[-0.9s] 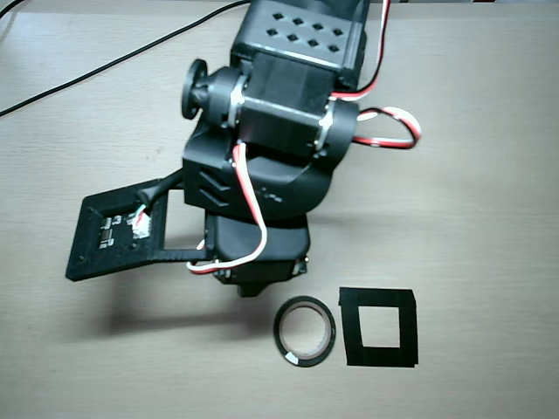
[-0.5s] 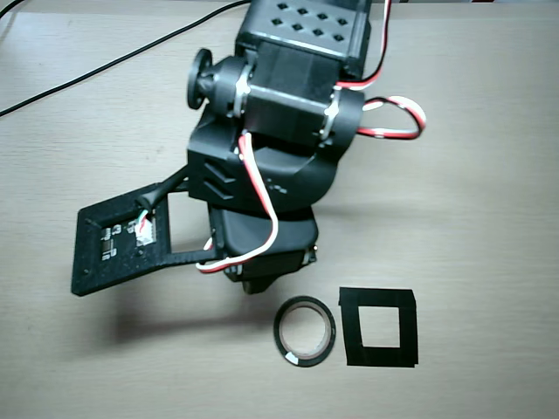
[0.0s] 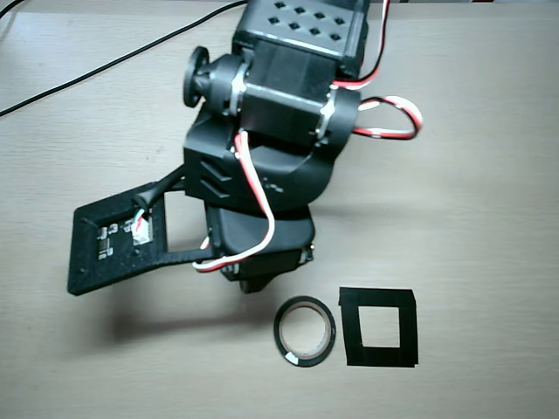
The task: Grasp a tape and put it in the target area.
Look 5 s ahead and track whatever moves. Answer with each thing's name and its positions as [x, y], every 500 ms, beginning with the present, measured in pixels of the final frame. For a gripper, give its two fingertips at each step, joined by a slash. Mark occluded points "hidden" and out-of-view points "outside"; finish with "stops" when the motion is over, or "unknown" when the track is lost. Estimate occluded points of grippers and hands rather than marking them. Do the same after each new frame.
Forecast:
black tape roll: [305, 331] [305, 331] [305, 331] [305, 331] [305, 331] [305, 331] [313, 329] [369, 326] [397, 330] [400, 331] [393, 330]
black robot gripper: [249, 291]/[251, 282] [249, 291]/[251, 282] [284, 303]/[282, 291] [307, 311]/[299, 283] [310, 318]/[298, 279] [306, 317]/[295, 287] [311, 311]/[304, 295] [361, 310]/[353, 297] [387, 314]/[378, 303] [391, 316]/[380, 302] [386, 317]/[371, 297]

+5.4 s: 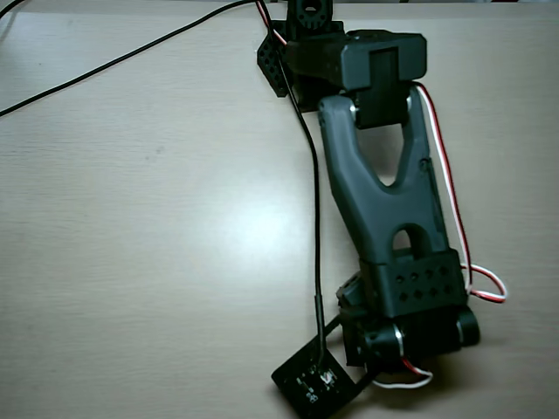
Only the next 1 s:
black robot gripper: [382, 318]/[365, 292] [340, 345]/[328, 312] [252, 319]/[248, 294]

